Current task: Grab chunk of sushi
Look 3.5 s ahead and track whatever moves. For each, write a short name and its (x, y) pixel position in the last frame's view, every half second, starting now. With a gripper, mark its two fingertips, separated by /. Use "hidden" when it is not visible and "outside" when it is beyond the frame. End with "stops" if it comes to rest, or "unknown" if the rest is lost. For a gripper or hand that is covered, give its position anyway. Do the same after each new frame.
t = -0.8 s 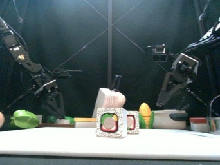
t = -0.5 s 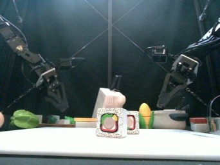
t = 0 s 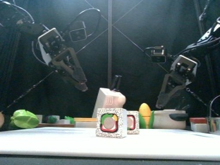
left gripper: (85, 82)/(85, 91) (107, 116)/(100, 112) (115, 118)/(109, 116) (118, 120)/(112, 117) (119, 119)/(113, 117) (120, 119)/(114, 117) (121, 120)/(116, 118) (122, 121)/(118, 119)

